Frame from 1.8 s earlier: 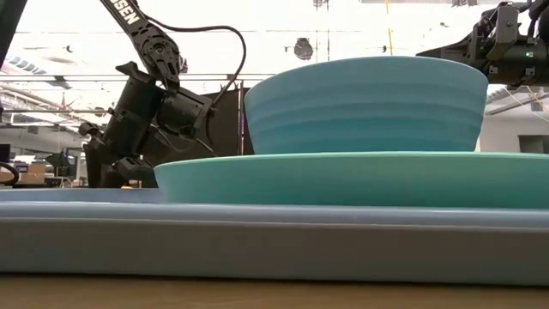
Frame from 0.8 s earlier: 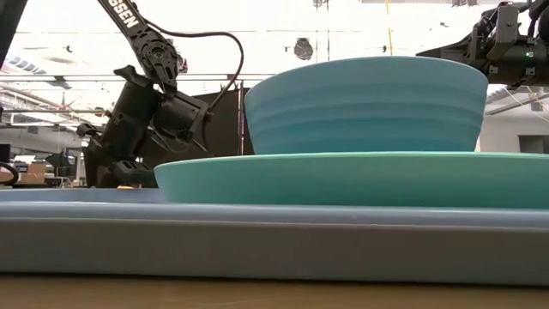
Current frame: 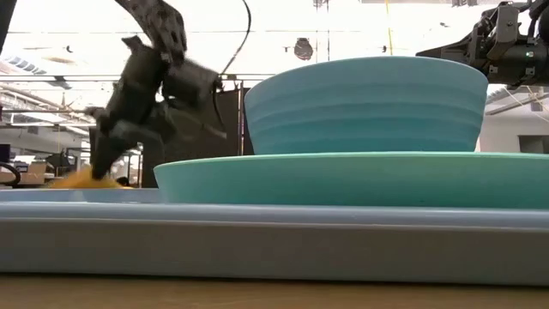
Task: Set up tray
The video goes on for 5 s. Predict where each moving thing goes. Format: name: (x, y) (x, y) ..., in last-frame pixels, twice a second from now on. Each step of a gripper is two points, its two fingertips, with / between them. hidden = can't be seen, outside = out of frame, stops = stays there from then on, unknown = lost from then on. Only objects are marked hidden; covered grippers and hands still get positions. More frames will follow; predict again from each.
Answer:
yellow napkin: (86, 184) (75, 171) (74, 167) (63, 176) (62, 186) (75, 195) stops
robot's left gripper: (92, 174)/(92, 174) (89, 147)/(89, 147) (84, 143)/(84, 143) (70, 136)/(70, 135) (47, 173)/(47, 163) (93, 168)/(91, 141) (161, 125)/(175, 122) (159, 160)/(178, 161) (154, 186)/(172, 189) (149, 201)/(169, 203) (161, 203)/(165, 203)
robot's right gripper: (417, 84)/(415, 90) (417, 84)/(415, 91) (417, 81)/(415, 88) (419, 75)/(416, 83) (420, 72)/(416, 80) (420, 73)/(416, 81) (419, 74)/(416, 82) (420, 73)/(416, 81) (420, 74)/(416, 81) (419, 75)/(416, 83) (421, 78)/(416, 86)

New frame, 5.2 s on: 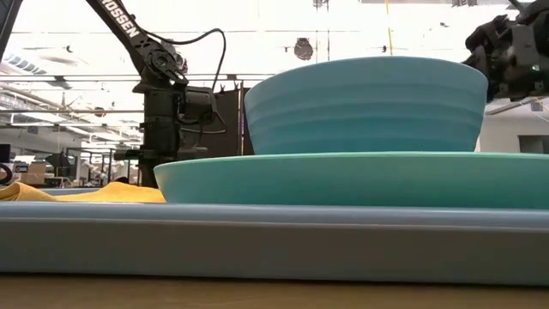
metal fork: hidden (170, 168) (113, 136) (70, 141) (57, 182) (61, 190) (69, 197) stops
blue bowl: (366, 115) (366, 115) (366, 115) (366, 115) (366, 115) (371, 115) (378, 114) stops
robot's left gripper: (162, 203)/(164, 203) (165, 171)/(166, 171) (136, 141)/(137, 140) (67, 133)/(68, 133) (33, 190)/(35, 189) (48, 197)/(50, 197) (42, 212)/(53, 209) (31, 205)/(54, 197) (45, 175)/(67, 165) (149, 138)/(161, 130) (205, 137)/(212, 128)
robot's right gripper: (423, 93)/(418, 99) (427, 106)/(421, 111) (428, 96)/(422, 102) (428, 87)/(422, 94) stops

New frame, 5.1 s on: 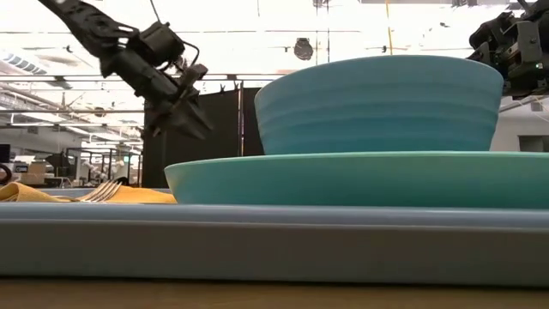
metal spoon: hidden hidden hidden hidden hidden hidden hidden (166, 118) (106, 136) (82, 176) (80, 195)
robot's left gripper: (206, 139)/(214, 130) (199, 171)/(210, 168) (207, 190)/(219, 189) (207, 190)/(220, 189) (208, 199)/(220, 198) (207, 207)/(210, 207) (212, 174)/(213, 174) (185, 112)/(186, 111) (116, 159)/(117, 159) (72, 187)/(74, 187) (75, 211)/(76, 211)

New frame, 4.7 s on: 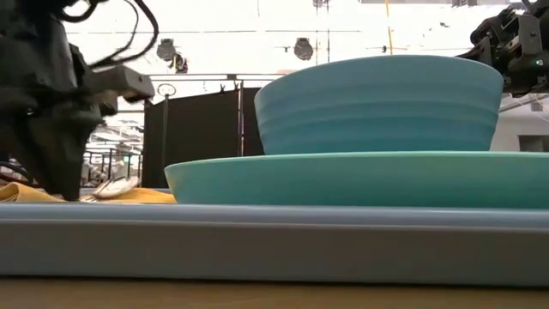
metal spoon: (73, 192) (84, 197) stops
robot's left gripper: (73, 198)/(74, 197) (69, 213)/(78, 211) (68, 182)/(94, 173) (230, 96)/(241, 81) (244, 116)/(253, 104) (222, 157)/(234, 151) (236, 181)/(249, 180) (245, 185)/(259, 183) (243, 204)/(258, 203) (242, 204)/(247, 204) (217, 138)/(221, 138)

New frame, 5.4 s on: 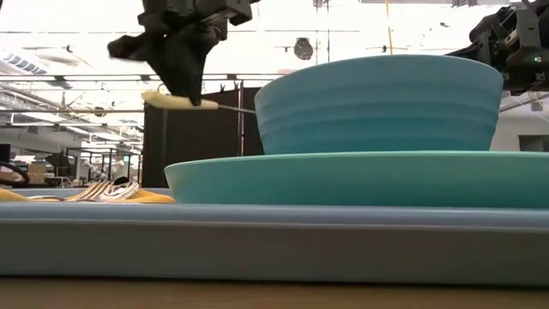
cream-handled knife: (202, 105) (148, 142) (93, 179) (91, 188) (90, 197) stops
robot's left gripper: (185, 105)/(191, 104) (127, 165)/(137, 161) (86, 184)/(97, 180) (70, 208)/(82, 205) (64, 212)/(76, 209) (56, 216)/(110, 203) (56, 196)/(107, 184) (110, 109)/(135, 98) (142, 52)/(156, 49) (138, 95)/(142, 86) (135, 103)/(131, 92)
robot's right gripper: (425, 76)/(420, 84) (425, 75)/(420, 83) (425, 76)/(420, 84) (425, 78)/(420, 87) (425, 79)/(420, 87) (425, 80)/(420, 88) (425, 82)/(420, 90) (425, 84)/(420, 92) (443, 38)/(433, 49) (441, 32)/(432, 42) (428, 68)/(423, 75)

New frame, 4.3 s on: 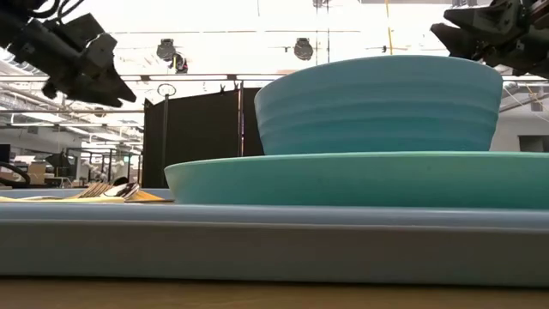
robot's left gripper: (125, 103)/(138, 97) (135, 102)/(134, 91) stops
robot's right gripper: (448, 25)/(437, 35) (429, 55)/(424, 63) (424, 85)/(419, 93) (425, 91)/(419, 99) (424, 94)/(419, 100) (422, 88)/(419, 92) stops

